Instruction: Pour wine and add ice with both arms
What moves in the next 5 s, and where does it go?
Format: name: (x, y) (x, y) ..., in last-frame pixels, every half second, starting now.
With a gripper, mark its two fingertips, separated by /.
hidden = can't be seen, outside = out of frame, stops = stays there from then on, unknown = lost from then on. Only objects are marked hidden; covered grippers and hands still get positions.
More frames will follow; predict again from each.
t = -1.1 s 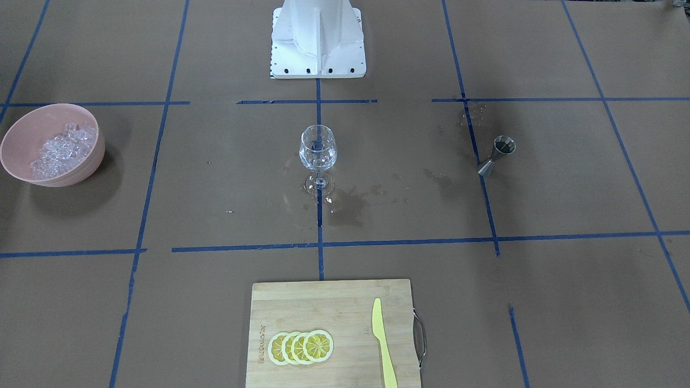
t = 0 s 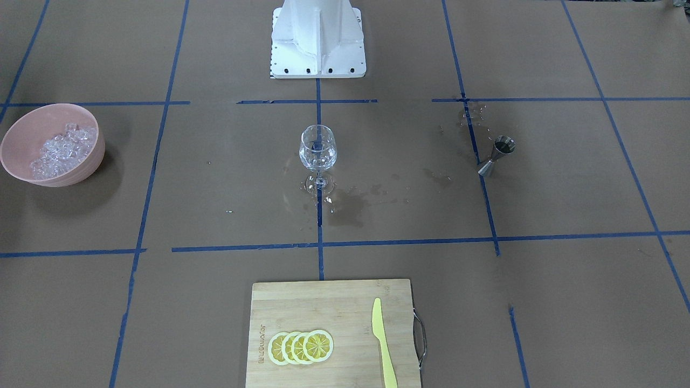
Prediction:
robot's left gripper: outside outside/(642, 134) (610, 96)/(563, 90) (571, 84)/(530, 82) (532, 87)/(496, 90) (520, 88)/(486, 94) (512, 108)/(480, 114) (507, 127)/(475, 134) (508, 135)/(475, 141) (513, 140)/(480, 146) (507, 149)/(475, 156)

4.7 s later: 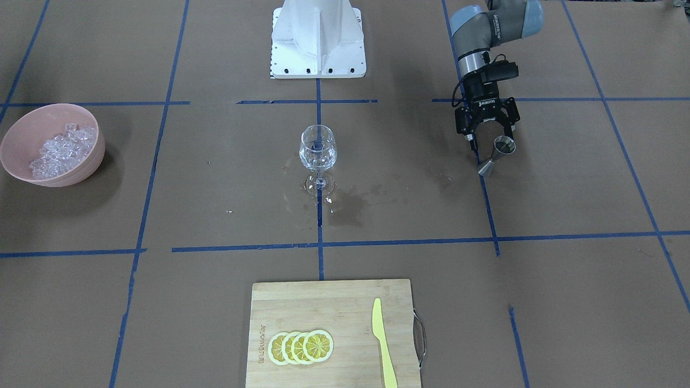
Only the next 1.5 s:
robot's left gripper: (510, 143)/(477, 150) (511, 151)/(479, 159) (510, 158)/(480, 166) (505, 164)/(481, 170)

